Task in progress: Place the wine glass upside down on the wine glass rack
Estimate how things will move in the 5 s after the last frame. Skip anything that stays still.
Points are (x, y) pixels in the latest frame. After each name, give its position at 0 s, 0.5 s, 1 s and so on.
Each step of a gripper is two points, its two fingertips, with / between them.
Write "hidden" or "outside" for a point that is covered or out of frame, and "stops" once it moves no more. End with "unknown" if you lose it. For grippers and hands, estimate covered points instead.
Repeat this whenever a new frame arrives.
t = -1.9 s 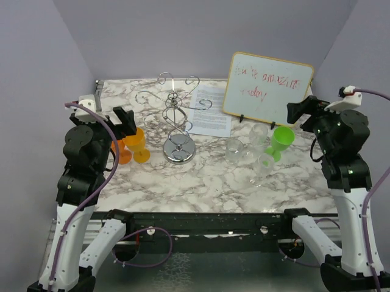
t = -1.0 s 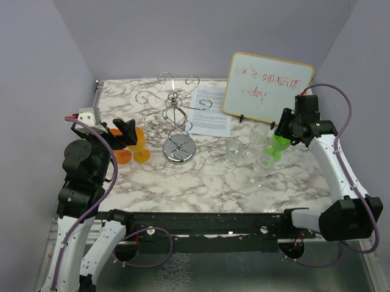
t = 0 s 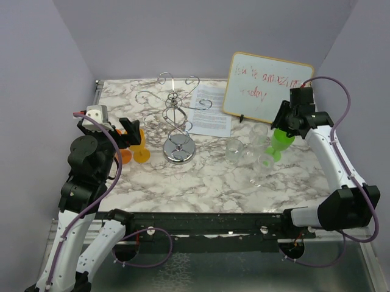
green wine glass: (280, 142) (282, 136) (279, 107) (266, 81) (265, 76) (266, 73) (264, 74) (262, 76) (257, 76) (243, 73) (245, 78)
robot's left gripper: (112, 121)/(138, 120) (115, 115)/(142, 118) (137, 96)/(160, 100) (172, 81)/(183, 78) (209, 72)/(217, 64) (233, 70)/(240, 60) (237, 61)/(241, 53) (244, 56)/(245, 53) (245, 56)/(245, 56) (239, 54)/(239, 54) (252, 71)/(252, 71)
robot's right gripper: (275, 125)/(286, 129) (281, 128)/(281, 128) (294, 95)/(294, 95) (278, 85)/(278, 85) (285, 85)/(285, 85) (286, 83)/(286, 83) (282, 84)/(282, 84) (278, 88)/(278, 88) (274, 92)/(277, 90) (280, 81)/(288, 89) (261, 74)/(264, 78)

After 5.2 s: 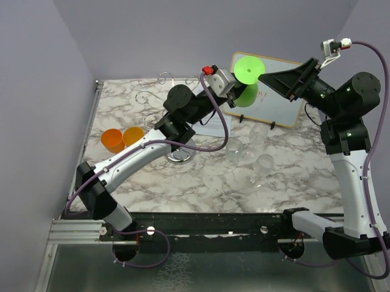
green wine glass: (247, 81) (250, 82) (251, 79) (247, 77) (214, 74) (189, 73) (182, 84) (189, 90) (196, 85) (197, 82) (196, 90)
robot's left gripper: (254, 73)/(254, 73) (258, 79)/(258, 79) (243, 73)/(257, 91) (194, 59)/(223, 72) (148, 88)/(177, 98) (136, 94)/(166, 100) (130, 95)/(161, 99) (131, 94)/(162, 97) (137, 96)/(166, 99) stops
robot's right gripper: (260, 76)/(262, 77) (261, 72)/(261, 73) (264, 67)/(264, 67) (255, 64)/(255, 64) (220, 62)/(220, 62) (190, 61)/(190, 61) (182, 71)/(183, 71) (189, 77)/(189, 77) (198, 72)/(199, 72) (194, 69)/(194, 69) (191, 69)/(195, 71)

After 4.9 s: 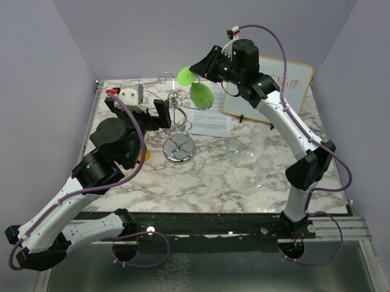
green wine glass: (197, 89) (195, 93) (193, 96) stops
clear wine glass: (256, 140) (256, 140) (256, 140) (256, 140) (256, 140) (256, 140) (256, 140) (256, 139) (266, 118) (274, 91) (275, 81)
robot's left gripper: (139, 98)/(168, 100) (138, 100)/(167, 102) (135, 109)/(162, 108) (149, 131)/(173, 138) (162, 137)/(183, 149) (160, 133)/(182, 145) (163, 133)/(185, 144) (163, 133)/(185, 143) (170, 122)/(191, 129) (201, 99)/(220, 98) (224, 80)/(238, 72)
robot's right gripper: (190, 69)/(194, 70) (191, 69)/(197, 72) (209, 80)/(222, 83) (237, 114)/(253, 114) (234, 131)/(249, 131) (243, 125)/(258, 126) (250, 129)/(256, 130) (251, 131)/(252, 131) (264, 111)/(265, 111) (281, 95)/(281, 96) (288, 93)/(288, 93)

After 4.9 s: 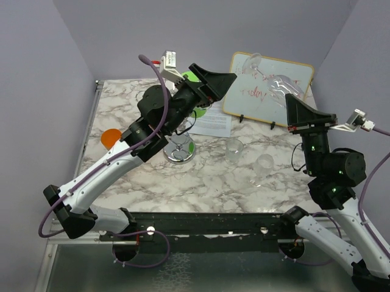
clear wine glass: (275, 82) (274, 80) (262, 84) (256, 88) (241, 91) (231, 101) (229, 121) (226, 123) stops
robot's left gripper: (220, 82)/(235, 75) (241, 77)/(251, 65) (247, 69)/(250, 62) (243, 68)/(243, 68) (231, 60)/(231, 60) (228, 79)/(228, 79) (237, 108)/(237, 108) (238, 111)/(238, 111) (237, 108)/(238, 111) (237, 107)/(237, 107) (234, 105)/(236, 109)
robot's right gripper: (288, 93)/(288, 93) (287, 93)/(287, 93) (275, 97)/(275, 97) (270, 103)/(270, 102) (262, 115)/(266, 111) (256, 118)/(268, 108) (228, 123)/(234, 112) (225, 119)/(226, 116) (221, 120)/(221, 117) (218, 122)/(219, 115) (218, 119)/(218, 118)

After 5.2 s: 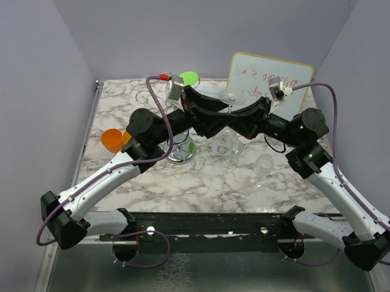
green wine glass: (193, 97) (193, 97) (193, 97) (193, 97) (193, 97) (196, 100) (198, 101) (201, 103) (204, 105) stops
clear wine glass: (227, 125) (235, 112) (223, 112) (213, 114) (207, 118) (205, 121) (204, 125) (204, 127) (205, 130) stops
robot's left gripper: (230, 103)/(236, 114) (193, 89)/(210, 107) (150, 95)/(175, 101) (163, 100)/(187, 105) (169, 100)/(192, 105) (170, 101)/(194, 105) (172, 101)/(196, 105) (174, 102)/(197, 105) (175, 102)/(198, 106) (175, 102)/(199, 105) (170, 101)/(195, 102)
robot's right gripper: (221, 116)/(222, 115) (238, 97)/(238, 97) (219, 104)/(220, 104) (208, 105)/(209, 104) (201, 109)/(201, 109) (197, 115)/(197, 115) (197, 120)/(197, 119) (197, 121)/(198, 120) (196, 124)/(197, 123) stops

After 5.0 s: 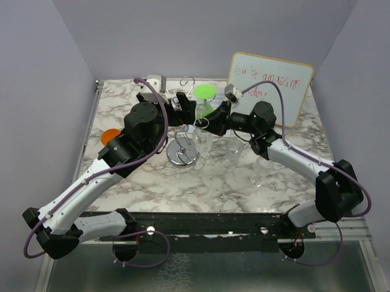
green wine glass: (205, 106) (206, 108) (210, 115) stops
clear wine glass: (203, 131) (203, 134) (199, 137) (200, 137) (198, 138) (196, 139) (196, 142) (198, 143) (199, 141) (197, 139) (200, 142)
robot's left gripper: (170, 101)/(195, 102) (169, 102)/(194, 102) (168, 101)/(194, 101) (168, 98)/(194, 98) (173, 95)/(198, 95) (171, 95)/(197, 94) (171, 95)/(196, 94) (170, 94)/(195, 93) (165, 93)/(191, 91) (166, 93)/(192, 92) (149, 91)/(177, 90)
robot's right gripper: (195, 123)/(195, 123) (194, 129)/(194, 128) (194, 132)/(194, 132) (194, 131)/(194, 131) (193, 130)/(193, 129) (192, 131)/(192, 130) (190, 137)/(190, 136) (192, 139)/(192, 138) (196, 133)/(197, 131) (195, 137)/(199, 129) (204, 143)/(209, 130)

